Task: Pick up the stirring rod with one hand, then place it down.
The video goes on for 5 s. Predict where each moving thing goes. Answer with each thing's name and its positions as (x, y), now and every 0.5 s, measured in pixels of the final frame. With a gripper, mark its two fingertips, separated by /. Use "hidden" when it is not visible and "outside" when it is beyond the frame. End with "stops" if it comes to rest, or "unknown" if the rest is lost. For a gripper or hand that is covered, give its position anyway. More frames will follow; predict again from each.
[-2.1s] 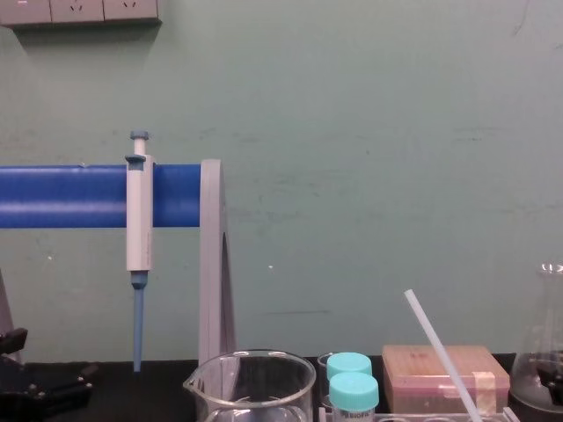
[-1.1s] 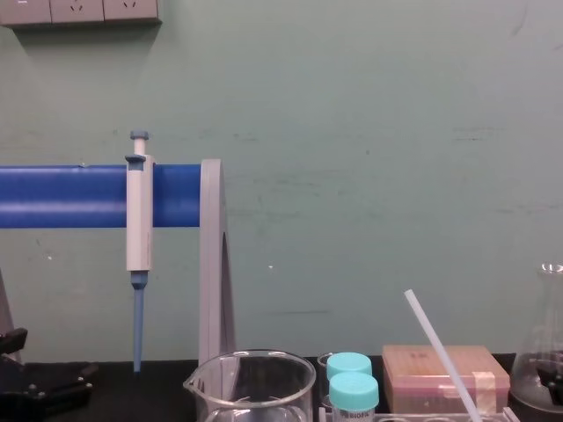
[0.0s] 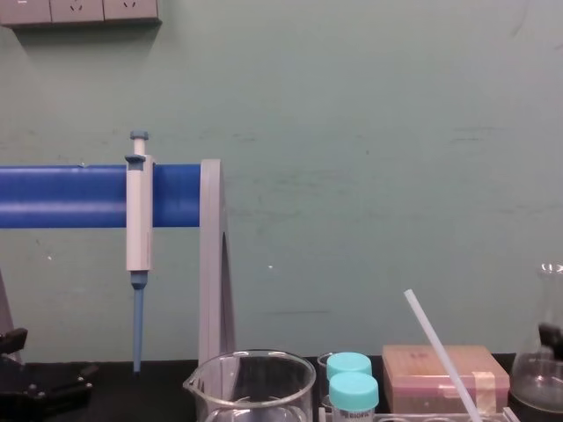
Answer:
white translucent stirring rod: (470, 408) (470, 408) (470, 408) (470, 408) (470, 408) (470, 408) (469, 406) (473, 380) (481, 317) (489, 247) (496, 178)
right gripper: (557, 348)/(541, 333) (485, 294)/(534, 284) (428, 333)/(471, 315) (421, 343)/(460, 325) (414, 353)/(449, 334) (416, 356)/(442, 341) (427, 350)/(440, 341) (440, 319)/(451, 312) (462, 248)/(473, 244) (476, 179)/(485, 177) (490, 109)/(498, 110)

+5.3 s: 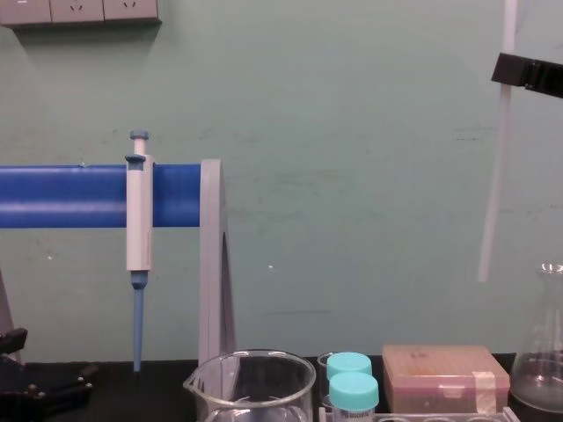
white translucent stirring rod: (501, 136) (498, 143) (496, 149) (495, 154) (497, 155) (499, 156) (502, 199) (512, 281) (499, 316) (490, 369) (499, 403)
right gripper: (498, 68)/(505, 69) (495, 75)/(502, 77) (492, 83)/(499, 84) (491, 87)/(498, 88) (493, 89)/(500, 89) (494, 90)/(501, 91) (495, 131)/(502, 130) (502, 217)/(515, 213) (487, 251)/(501, 246) (474, 308)/(487, 302) (473, 343)/(486, 335)

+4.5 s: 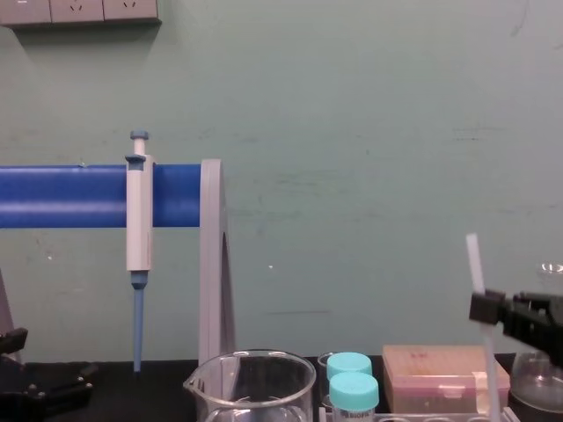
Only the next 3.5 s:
white translucent stirring rod: (490, 369) (499, 403) (485, 405) (471, 407) stops
right gripper: (474, 308)/(487, 302) (473, 343)/(486, 335) (467, 343)/(482, 331) (461, 344)/(478, 326) (459, 337)/(491, 312) outside outside outside

